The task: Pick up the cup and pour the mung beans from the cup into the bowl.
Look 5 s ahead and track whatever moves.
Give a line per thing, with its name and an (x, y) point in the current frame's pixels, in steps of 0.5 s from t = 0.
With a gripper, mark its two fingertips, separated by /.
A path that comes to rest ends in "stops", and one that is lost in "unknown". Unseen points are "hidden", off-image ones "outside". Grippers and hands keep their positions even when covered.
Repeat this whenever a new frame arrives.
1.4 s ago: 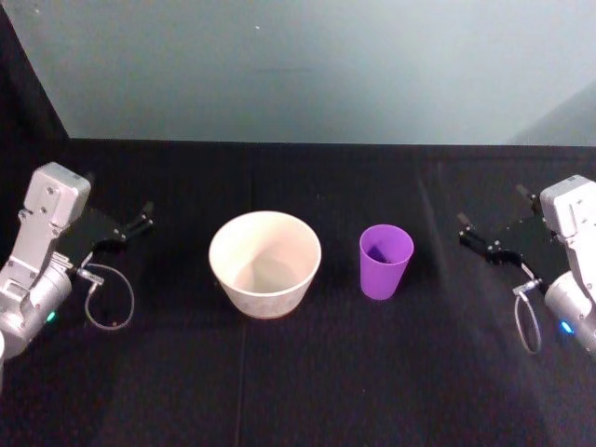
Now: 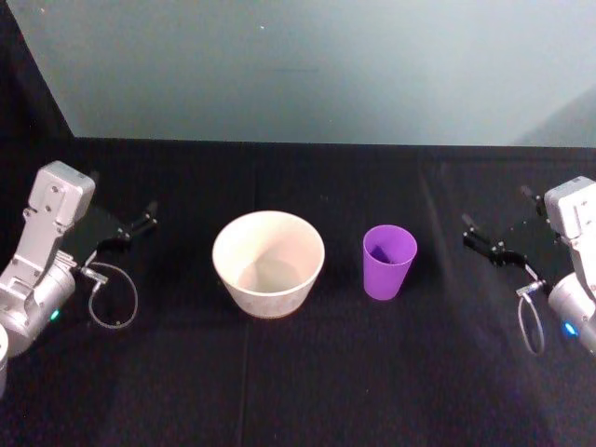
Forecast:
purple plastic cup: (385, 261) (385, 261) (385, 261) (385, 261) (385, 258) (386, 255) (393, 220) (396, 200) stops
robot's right gripper: (462, 217)/(517, 189) (464, 245)/(518, 213) (420, 286)/(469, 248) (377, 283)/(423, 250) (357, 270)/(401, 240) (359, 254)/(393, 234) (369, 211)/(406, 192) (368, 198)/(405, 178) stops

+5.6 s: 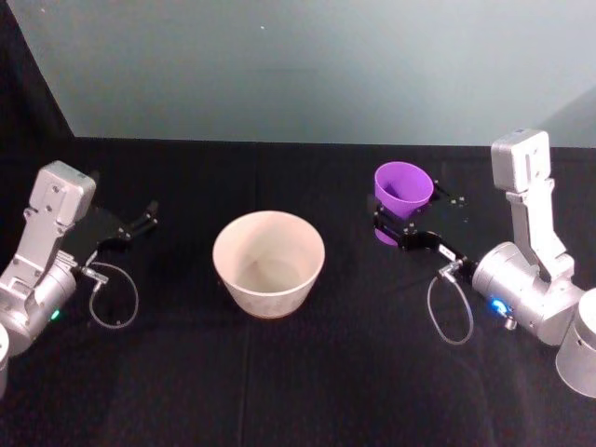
purple plastic cup: (399, 201) (399, 201) (399, 201) (399, 201) (396, 201) (396, 201) (392, 196) (365, 190) (333, 185) (310, 190) (302, 205)
green mung beans: hidden hidden hidden hidden hidden hidden (393, 209) hidden hidden (322, 198) (305, 217)
robot's right gripper: (368, 199)/(405, 178) (368, 199)/(405, 178) (368, 199)/(405, 178) (368, 199)/(405, 178) (368, 199)/(405, 178) (368, 199)/(405, 178) (366, 199)/(403, 175) (346, 205)/(377, 167) (317, 203)/(340, 160) (299, 212)/(313, 167) (286, 221)/(289, 177)

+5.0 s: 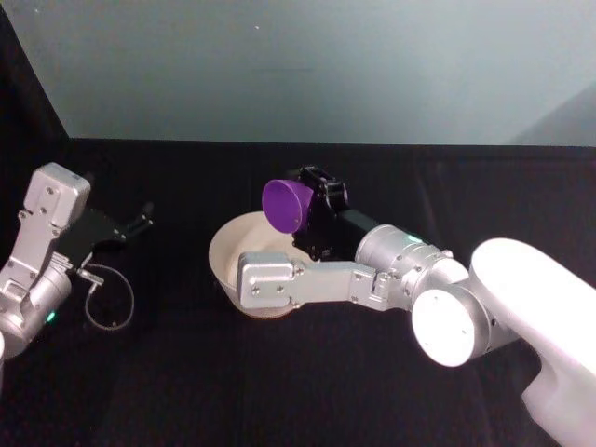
purple plastic cup: (302, 205) (297, 208) (297, 208) (295, 208) (294, 208) (294, 207) (291, 207) (290, 206) (291, 205) (293, 203) (294, 199)
green mung beans: (305, 217) (297, 220) (290, 223) (283, 228) (277, 239) (272, 257) (269, 264) (267, 269) (265, 272) stops
robot's right gripper: (286, 221)/(289, 177) (281, 229)/(276, 186) (280, 228)/(271, 188) (281, 227)/(267, 189) (282, 228)/(267, 191) (283, 227)/(268, 190) (283, 226)/(266, 190) (284, 226)/(265, 192) (285, 226)/(267, 191) (289, 223)/(270, 189) (290, 219)/(269, 186)

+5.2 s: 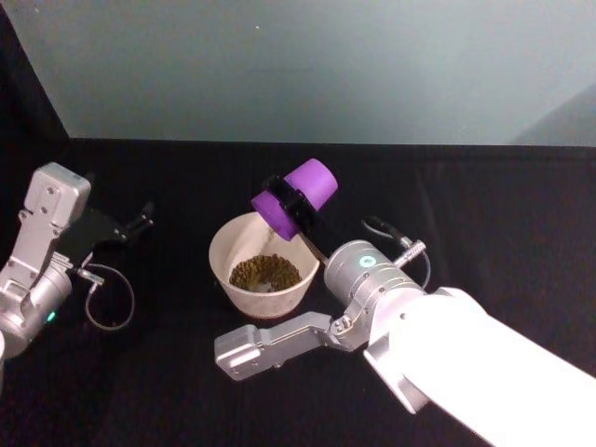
purple plastic cup: (294, 197) (292, 192) (290, 186) (326, 181) (362, 175) (392, 173) (401, 179) (394, 189) (388, 203) (382, 223) (379, 231)
robot's right gripper: (290, 217)/(268, 185) (288, 212)/(260, 186) (285, 205)/(260, 177) (322, 180)/(326, 137) (342, 183)/(361, 139) (374, 177)/(412, 147) (368, 190)/(406, 169) (368, 191)/(406, 170) (359, 204)/(396, 187) (355, 218)/(390, 201) (351, 214)/(400, 192)

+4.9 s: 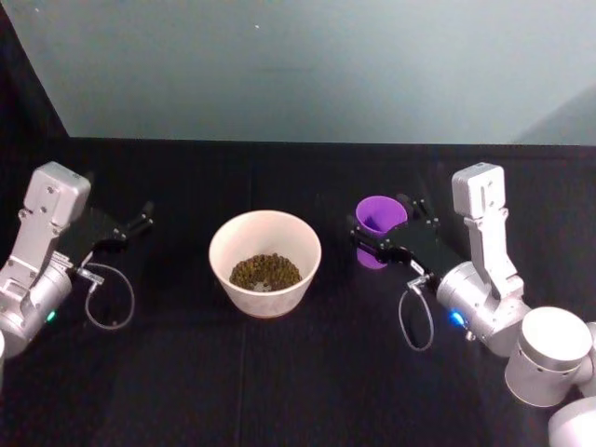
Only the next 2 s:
robot's right gripper: (350, 220)/(398, 198) (380, 159)/(436, 138) (439, 172)/(496, 155) (443, 202)/(498, 186) (443, 201)/(498, 184)

